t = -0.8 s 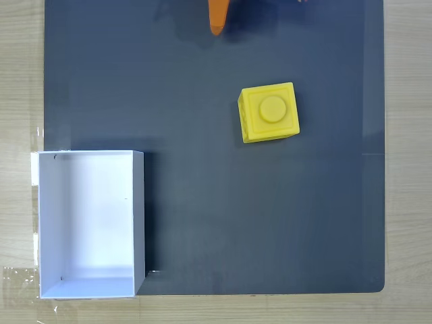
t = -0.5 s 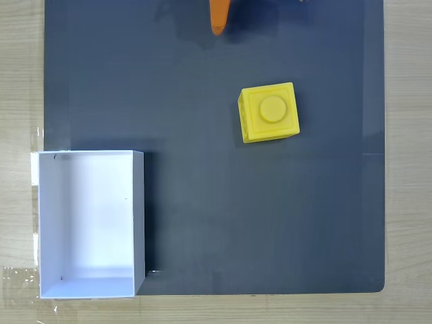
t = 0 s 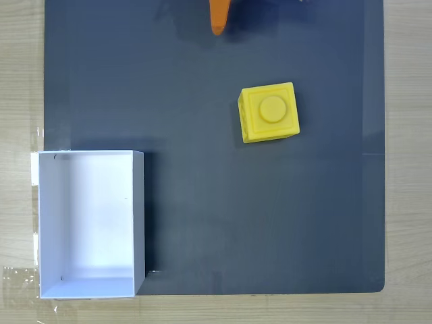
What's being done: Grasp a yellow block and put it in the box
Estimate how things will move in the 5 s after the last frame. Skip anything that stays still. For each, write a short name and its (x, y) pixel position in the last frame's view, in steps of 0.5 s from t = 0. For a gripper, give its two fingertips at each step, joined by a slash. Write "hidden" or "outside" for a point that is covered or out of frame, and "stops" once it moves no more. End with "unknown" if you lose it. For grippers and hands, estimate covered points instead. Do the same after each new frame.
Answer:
yellow block: (269, 113) (269, 113) (269, 113) (269, 113) (269, 113) (269, 112) (252, 177) (118, 217) (73, 222) (86, 230) (85, 239)
gripper: (218, 39)/(218, 39) (218, 44)/(218, 45) (231, 50)/(232, 51) (240, 66)/(253, 118) (257, 88)/(279, 148) (258, 99)/(271, 134) (262, 148)/(277, 185) (73, 230)/(52, 271) (89, 211)/(74, 245) (95, 204)/(77, 266) (96, 235)/(77, 291)

